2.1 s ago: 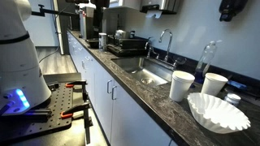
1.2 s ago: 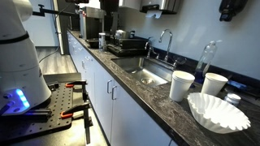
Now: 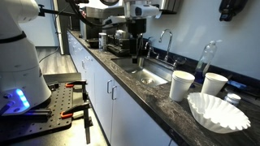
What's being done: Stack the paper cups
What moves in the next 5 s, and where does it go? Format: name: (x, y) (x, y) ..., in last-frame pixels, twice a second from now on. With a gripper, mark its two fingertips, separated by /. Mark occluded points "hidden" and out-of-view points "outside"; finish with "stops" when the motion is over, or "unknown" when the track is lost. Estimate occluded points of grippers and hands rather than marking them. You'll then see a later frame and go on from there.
gripper: (136, 63)/(139, 56) (139, 65)/(142, 58) (151, 75)/(154, 68) (161, 80)/(162, 73) (167, 85)/(167, 78) (170, 86)/(170, 80) (172, 85)/(171, 79) (175, 89)/(174, 82) (177, 88)/(175, 82) (177, 88)/(175, 81) (166, 83)/(165, 74)

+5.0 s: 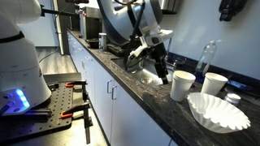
stack of white paper cups: (182, 85) (182, 85) (182, 85) (183, 85) (184, 85) (185, 85) (186, 86) (187, 86) (189, 86) (187, 85) (182, 82)
gripper: (166, 83)/(165, 74) (162, 81)/(162, 72) (165, 82)/(165, 73) (170, 84)/(169, 76) (173, 87)/(172, 79) (179, 89)/(176, 81) (181, 92)/(178, 83) (183, 91)/(180, 83) (185, 90)/(183, 84) (183, 90)/(181, 84) (178, 86)/(176, 80)

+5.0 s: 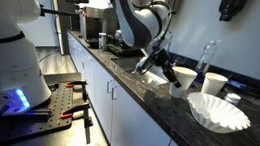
stack of white paper cups: (182, 82) (174, 76) (171, 72) (179, 69) (193, 64) (209, 57) (219, 51) (221, 53) (223, 55) (224, 58) (225, 61)
gripper: (178, 86)/(176, 80) (170, 79)/(168, 75) (168, 75)/(165, 71) (177, 72)/(173, 68) (190, 68)/(186, 64) (205, 62)/(201, 57) (214, 57)/(210, 51) (220, 53)/(216, 48) (220, 57)/(216, 52) (219, 63)/(216, 58) (220, 68)/(217, 63)

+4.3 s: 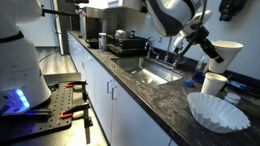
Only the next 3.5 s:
stack of white paper cups: (224, 56) (225, 60) (226, 64) (223, 71) (217, 81) stops
gripper: (219, 61)/(216, 56) (219, 67)/(216, 62) (221, 70)/(218, 65) (222, 70)/(217, 63) (224, 68)/(218, 61) (216, 67)/(211, 60) (197, 73)/(193, 67) (188, 78)/(185, 71)

